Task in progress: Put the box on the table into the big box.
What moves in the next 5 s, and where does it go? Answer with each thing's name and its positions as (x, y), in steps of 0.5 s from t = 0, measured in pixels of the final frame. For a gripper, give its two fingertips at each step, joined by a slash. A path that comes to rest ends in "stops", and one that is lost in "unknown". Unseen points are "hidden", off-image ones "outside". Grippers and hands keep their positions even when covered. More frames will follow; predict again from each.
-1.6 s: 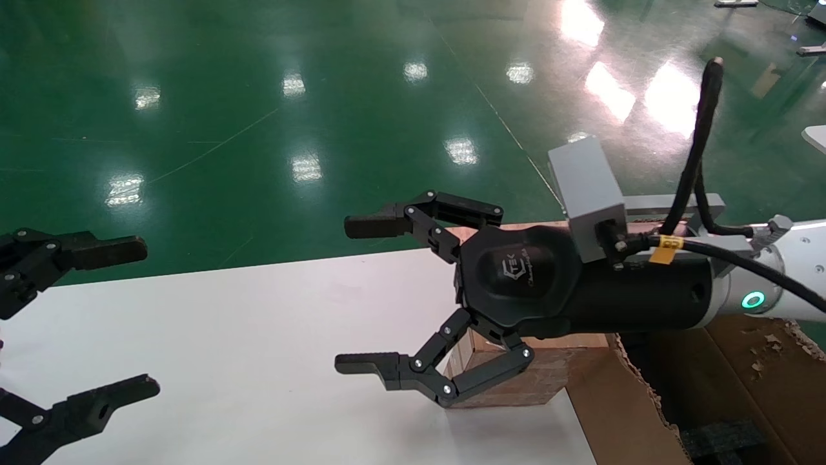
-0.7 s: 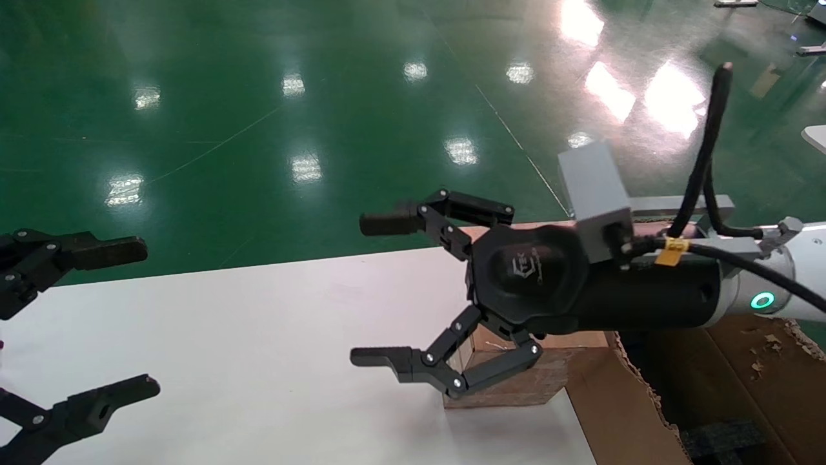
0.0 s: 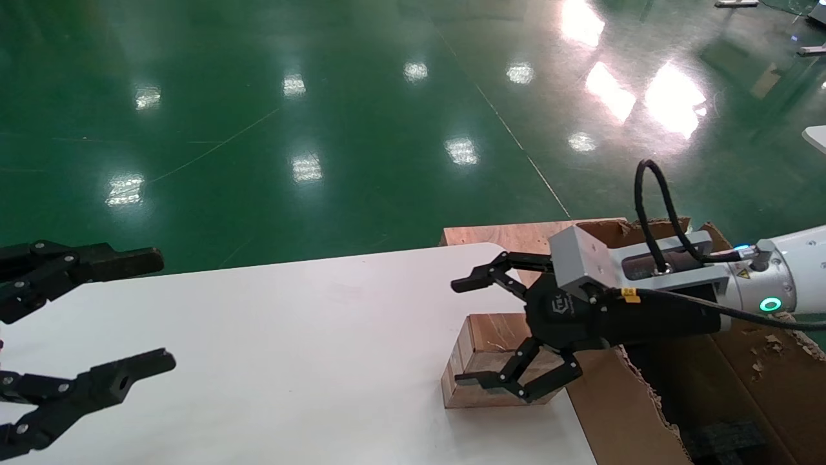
small brown cardboard box: (512, 359) (512, 359) (512, 359) (512, 359) (512, 359) (512, 359) (512, 359) (512, 359) (512, 359) (512, 359) (533, 321)
robot's left gripper: (78, 363)/(72, 266) (92, 332)/(89, 286) (95, 313)/(94, 301) (95, 310)/(95, 304) (95, 310)/(95, 304) (95, 310)/(95, 304) (95, 313)/(94, 300) (91, 335)/(87, 283) (76, 363)/(70, 264) (66, 377)/(60, 257) (71, 371)/(65, 261)
robot's right gripper: (451, 374)/(447, 300) (484, 365)/(481, 300) (499, 359)/(497, 299) (512, 373)/(508, 313) (517, 368)/(513, 309) (516, 362)/(513, 303) (515, 361)/(512, 302) (516, 362)/(513, 303) (517, 363)/(515, 304) stops

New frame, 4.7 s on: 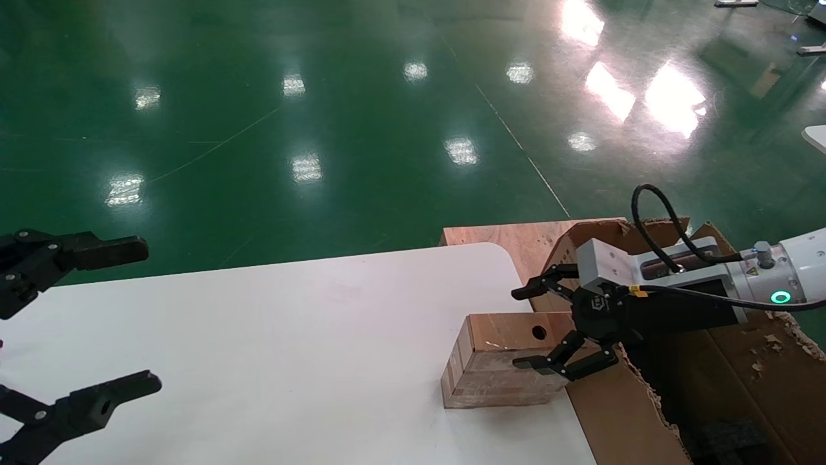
small brown cardboard box: (512, 359) (547, 295) (582, 232) (617, 168) (790, 232) (785, 276) (790, 293) (789, 309) (777, 324) (761, 336) (748, 348)
robot's left gripper: (66, 377)/(60, 257) (77, 363)/(71, 265) (92, 332)/(88, 284) (95, 313)/(94, 300) stops
robot's right gripper: (516, 361)/(514, 306) (511, 354)/(510, 314) (507, 306)/(508, 282) (641, 160)/(654, 138) outside outside outside outside (808, 287)/outside (784, 295)/(805, 291) (769, 310)/(790, 307)

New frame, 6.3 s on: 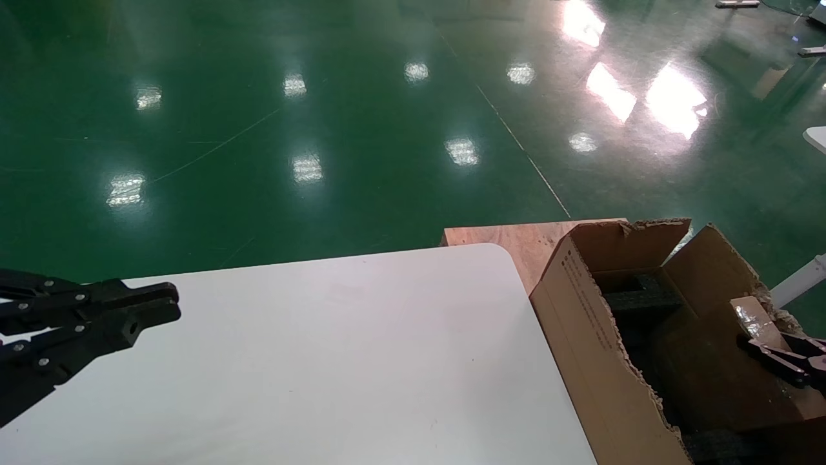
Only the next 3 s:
small brown cardboard box: (741, 371) (703, 367) (679, 376) stops
robot's left gripper: (95, 310)/(94, 303) (93, 325)/(90, 290) (82, 353)/(76, 270) (68, 375)/(62, 258) stops
robot's right gripper: (740, 348)/(760, 345) (738, 352)/(763, 347) (706, 324)/(743, 313) (618, 257)/(657, 229) (586, 240)/(624, 204) (572, 224)/(606, 178) (495, 229)/(516, 166)

